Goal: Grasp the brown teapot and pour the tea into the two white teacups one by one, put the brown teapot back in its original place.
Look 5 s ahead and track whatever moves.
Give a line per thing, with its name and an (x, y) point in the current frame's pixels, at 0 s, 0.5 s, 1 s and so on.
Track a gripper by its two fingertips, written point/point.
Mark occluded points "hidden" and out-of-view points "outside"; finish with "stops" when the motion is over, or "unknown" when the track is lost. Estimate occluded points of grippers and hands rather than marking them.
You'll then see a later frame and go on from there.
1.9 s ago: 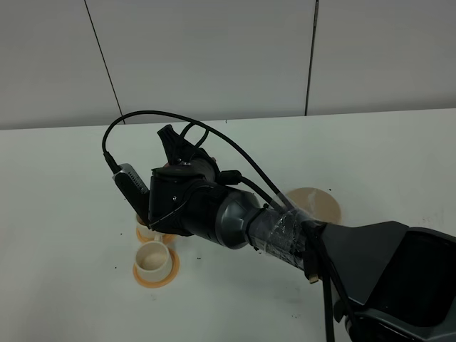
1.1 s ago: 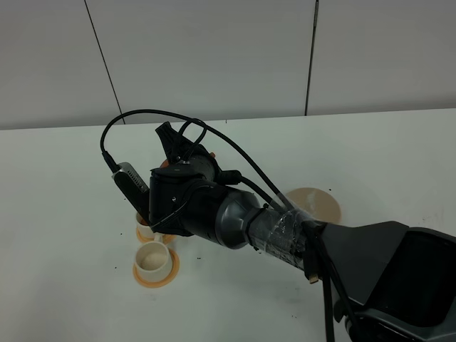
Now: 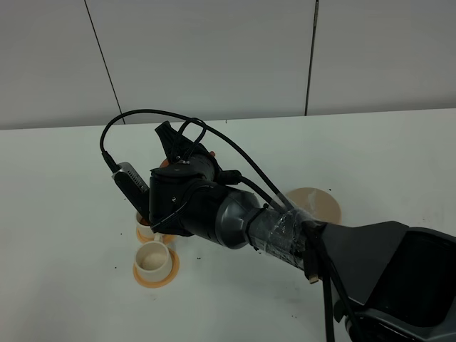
brown teapot: (180, 183) (180, 183) (180, 182) (180, 182) (179, 181) (179, 181) (181, 183) hidden hidden hidden (192, 208)
black robot gripper: (204, 165)/(204, 157) (204, 164)/(204, 157) (203, 162)/(203, 155) (203, 161)/(203, 154) (202, 161)/(202, 153) (202, 161)/(202, 154) (205, 164)/(205, 157) (207, 167)/(207, 160) (211, 177)/(211, 170) (217, 192)/(217, 185) (223, 207)/(223, 200)

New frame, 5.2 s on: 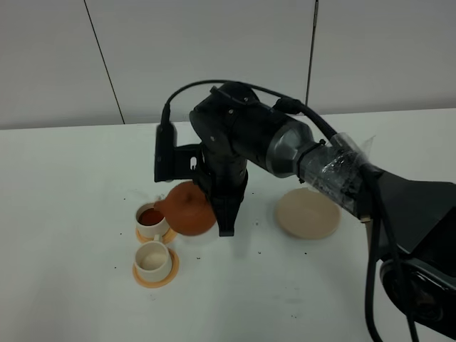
brown teapot: (192, 208) (194, 211) (199, 208) (192, 209) (196, 220) (204, 234) (199, 237) (197, 234) (194, 233) (189, 233) (186, 233)
black robot gripper: (225, 213)/(226, 206) (228, 216)/(228, 209) (233, 214)/(234, 207) (226, 215)/(227, 208) (229, 225)/(230, 218) (238, 237)/(239, 230) (233, 235)/(233, 228) (229, 228)/(230, 221) (223, 222)/(224, 215) (217, 218)/(217, 211) (213, 217)/(213, 210)

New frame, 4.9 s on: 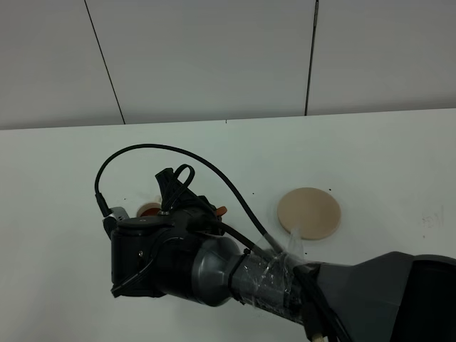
brown teapot: (186, 233) (185, 231) (182, 229) (179, 227) (177, 226) (177, 223) (177, 222) stops
black robot gripper: (214, 217)/(213, 210) (212, 213)/(211, 206) (210, 208)/(207, 202) (206, 205)/(203, 198) (203, 202)/(200, 196) (202, 199)/(198, 193) (201, 197)/(197, 191) (200, 196)/(197, 190) (198, 194)/(195, 188) stops

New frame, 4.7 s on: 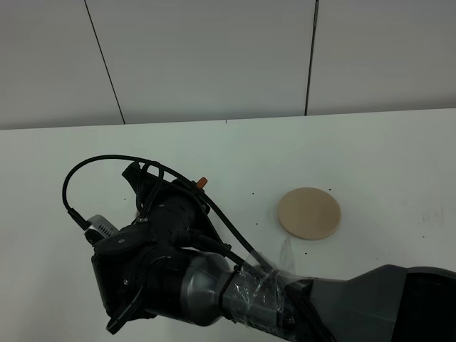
brown teapot: (175, 219) (176, 219) (177, 219) (177, 219) (177, 219) (177, 219) (176, 219) (175, 220) (176, 225) (182, 219) (187, 220)
black robot gripper: (197, 192)/(194, 187) (199, 192)/(195, 187) (200, 192)/(196, 187) (200, 192)/(196, 187) (200, 192)/(197, 187) (200, 192)/(197, 187) (198, 193)/(195, 187) (196, 194)/(193, 188) (199, 202)/(195, 197) (211, 208)/(210, 202) (221, 222)/(222, 214)

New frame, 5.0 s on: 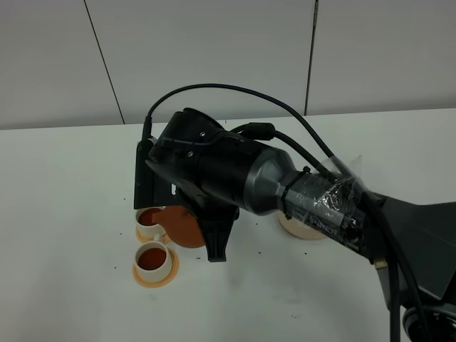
brown teapot: (187, 220) (191, 232) (196, 234) (205, 222) (214, 210) (268, 174) (296, 160) (306, 172) (310, 190) (304, 194) (304, 206)
black robot gripper: (221, 222)/(222, 214) (224, 234)/(225, 227) (229, 239)/(231, 232) (236, 230)/(239, 224) (244, 222)/(247, 216) (290, 193)/(296, 188) (315, 181)/(321, 177) (326, 195)/(332, 191) (329, 213)/(334, 209) (323, 218)/(328, 215) (322, 230)/(328, 226)

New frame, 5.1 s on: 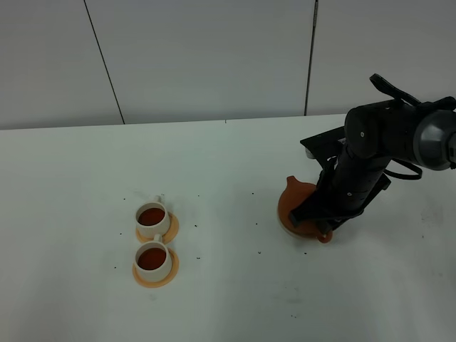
black robot gripper: (322, 232)/(328, 229) (318, 232)/(331, 227) (325, 226)/(351, 217) (378, 227)/(411, 214) (428, 235)/(455, 222) outside outside outside outside outside outside

